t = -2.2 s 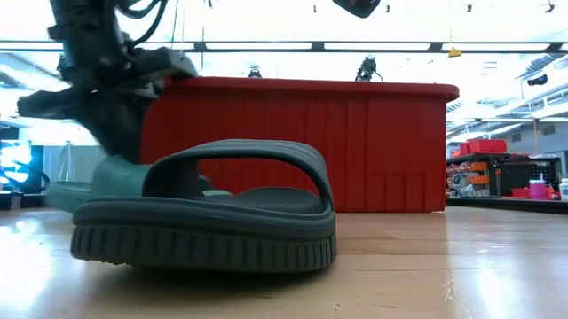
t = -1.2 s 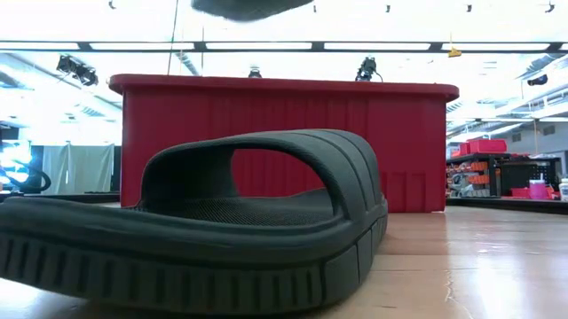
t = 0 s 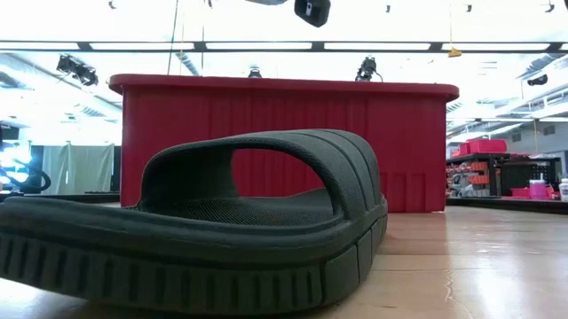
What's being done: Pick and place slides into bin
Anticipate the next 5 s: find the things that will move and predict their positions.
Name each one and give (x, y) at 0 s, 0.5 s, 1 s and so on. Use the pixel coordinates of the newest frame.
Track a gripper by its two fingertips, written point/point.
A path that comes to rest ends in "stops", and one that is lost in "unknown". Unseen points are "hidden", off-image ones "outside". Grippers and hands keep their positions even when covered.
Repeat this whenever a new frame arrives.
green slide sandal: (253, 0) hidden hidden hidden (309, 0) (262, 0) (247, 52) hidden hidden hidden hidden
robot's right gripper: outside outside/(286, 0) outside/(277, 2) outside outside outside (280, 41)/(283, 47) (266, 92)/(269, 97) (266, 115)/(270, 119) (249, 134)/(255, 139) (260, 145)/(275, 154)

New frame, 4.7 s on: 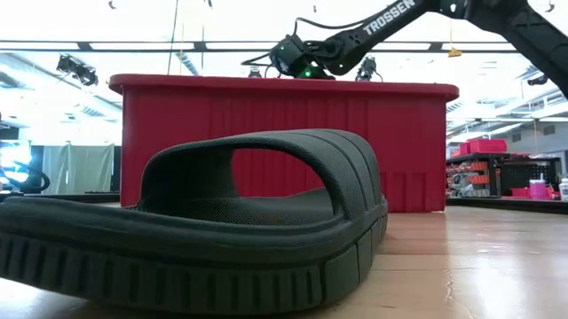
robot's left gripper: outside outside outside (226, 56)/(226, 56) (227, 134)/(227, 134) (216, 166)/(216, 166) (209, 184)/(209, 184) (214, 151)/(214, 151) (255, 36)/(255, 36) outside outside
robot's right gripper: (246, 134)/(255, 141) (267, 137)/(284, 145) (290, 66)/(301, 74) (328, 41)/(329, 42) (327, 52)/(327, 52) (328, 53)/(328, 53) (328, 53)/(328, 53) (328, 53)/(328, 53) outside outside (325, 109)/(326, 144)

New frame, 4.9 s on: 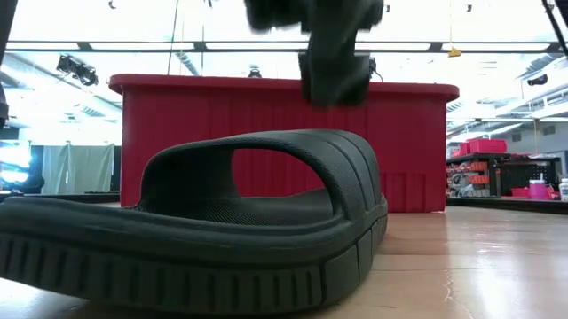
black slide sandal: (197, 230) (188, 241) (185, 243) (199, 227) (212, 210) (258, 135) (325, 21) (327, 60) hidden hidden hidden
robot's right gripper: (327, 54)/(326, 100) (321, 134)/(326, 172) (298, 84)/(307, 132) (297, 122)/(307, 172) (251, 127)/(255, 139) outside outside/(313, 0) (305, 79)/(305, 79) (297, 115)/(298, 116) (309, 107)/(310, 107) (320, 152)/(322, 153)

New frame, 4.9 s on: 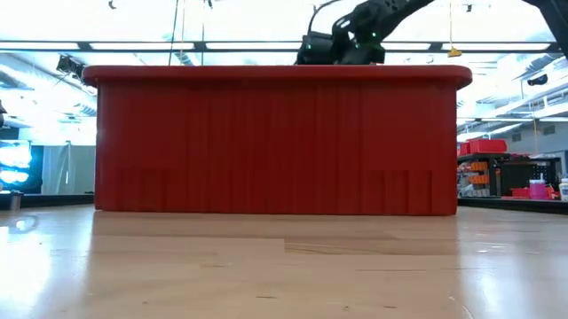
robot's right gripper: (314, 145)/(315, 146) (326, 159)/(333, 162) (342, 122)/(352, 129) (344, 67)/(350, 77) (346, 23)/(350, 35) (354, 1)/(356, 16) outside outside outside outside outside

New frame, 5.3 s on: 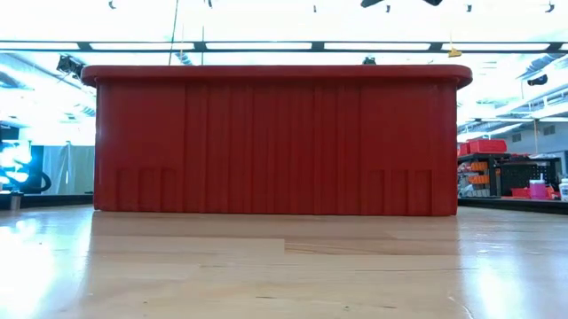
robot's left gripper: outside (254, 41)/(255, 40) (253, 126)/(254, 125) (227, 155)/(234, 150) (195, 171)/(216, 161) (222, 137)/(237, 127) (246, 40)/(256, 26) outside outside outside outside
robot's right gripper: outside/(362, 6) outside/(363, 4) outside/(369, 8) (383, 18)/(388, 25) (383, 18)/(388, 25) (382, 18)/(388, 25) outside outside outside outside outside

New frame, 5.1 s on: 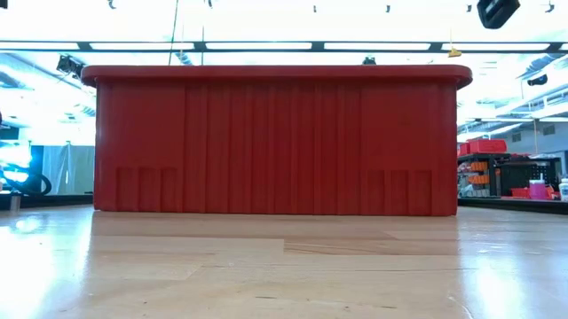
robot's left gripper: outside outside outside outside outside outside outside outside outside outside (24, 20)/outside

